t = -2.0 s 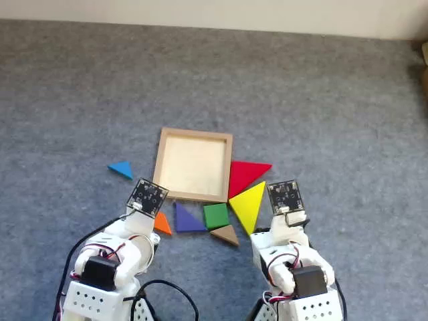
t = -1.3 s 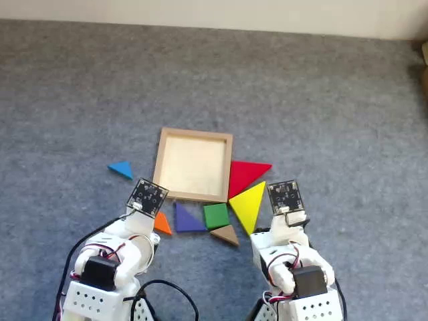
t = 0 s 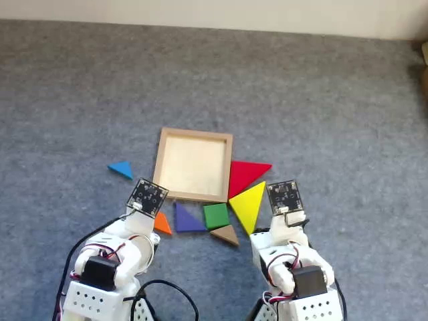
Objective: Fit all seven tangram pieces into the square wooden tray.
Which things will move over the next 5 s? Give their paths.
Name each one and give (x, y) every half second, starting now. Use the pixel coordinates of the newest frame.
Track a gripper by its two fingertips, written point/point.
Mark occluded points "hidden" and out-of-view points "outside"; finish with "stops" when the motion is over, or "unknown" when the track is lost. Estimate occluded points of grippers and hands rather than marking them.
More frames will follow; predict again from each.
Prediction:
right gripper: (262, 231)/(272, 231) (262, 231)/(272, 231) (262, 231)/(272, 231) (262, 231)/(272, 231) (267, 230)/(276, 230) (280, 217)/(289, 218) (291, 202)/(301, 204) (297, 193)/(307, 195) (300, 195)/(310, 196) (280, 197)/(290, 197) (264, 197)/(276, 197)

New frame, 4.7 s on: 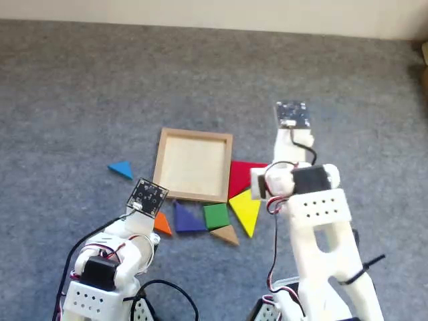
large yellow triangle: (248, 207) (248, 207) (248, 207) (248, 207) (248, 207) (249, 206) (250, 206) (250, 200) (251, 190) stops
right gripper: (272, 197)/(282, 197) (259, 197)/(272, 197) (248, 196)/(264, 196) (245, 189)/(266, 191) (242, 185)/(267, 189) (238, 192)/(266, 195) (234, 199)/(264, 200) (234, 198)/(265, 198) (237, 191)/(269, 191) (238, 194)/(270, 190) (239, 199)/(270, 193)

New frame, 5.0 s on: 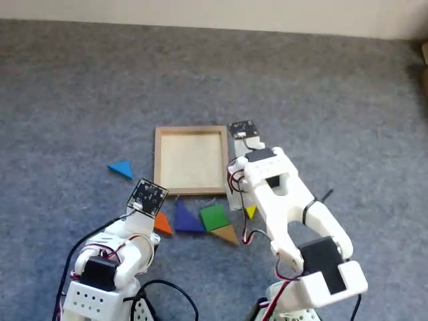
right gripper: (239, 199)/(270, 193) (239, 200)/(270, 193) (239, 195)/(270, 191) (238, 187)/(270, 189) (238, 181)/(271, 186) (241, 180)/(274, 185) (245, 180)/(277, 184) (237, 186)/(272, 188) (233, 192)/(270, 191) stops

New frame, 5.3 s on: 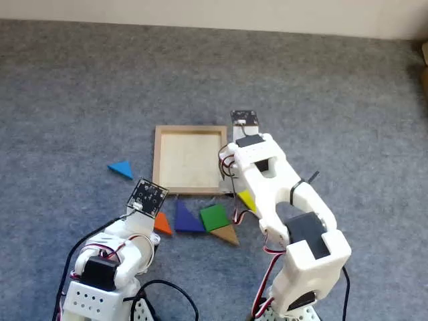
large yellow triangle: (256, 195) (257, 195) (258, 197) (260, 194) hidden hidden (225, 174) (214, 162) (211, 160) stops
right gripper: (232, 193)/(269, 191) (233, 193)/(268, 191) (237, 194)/(270, 191) (240, 192)/(271, 189) (235, 191)/(267, 187) (225, 190)/(257, 183) (210, 179)/(241, 172) (194, 163)/(225, 157) (191, 162)/(223, 156) (209, 171)/(241, 165) (231, 182)/(265, 176)

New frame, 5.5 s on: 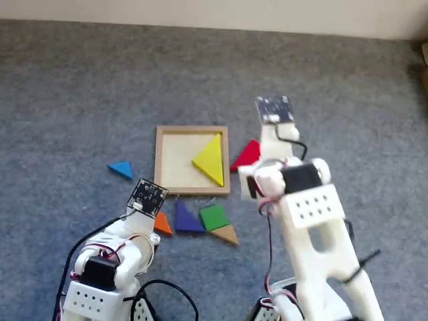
large red triangle: (255, 156) (255, 156) (255, 156) (255, 156) (255, 156) (255, 156) (255, 156) (255, 156) (255, 156) (259, 171) (270, 187)
right gripper: (253, 193)/(288, 187) (259, 208)/(294, 204) (266, 224)/(300, 221) (271, 236)/(305, 234) (271, 235)/(305, 233) (270, 220)/(305, 218) (259, 178)/(296, 174) (251, 162)/(286, 163) (242, 147)/(276, 152) (248, 173)/(278, 160) (257, 190)/(279, 168)

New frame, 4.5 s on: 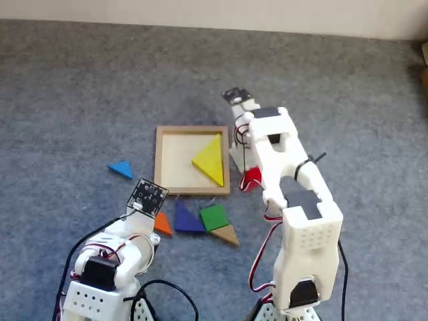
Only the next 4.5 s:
large red triangle: (259, 171) (270, 187) (275, 193) stops
right gripper: (248, 173)/(278, 160) (257, 190)/(279, 168) (262, 193)/(288, 173) (264, 171)/(302, 167) (258, 172)/(299, 179) (252, 172)/(296, 192) (251, 174)/(296, 197) (254, 177)/(297, 197) (255, 179)/(295, 198) (255, 179)/(291, 196)

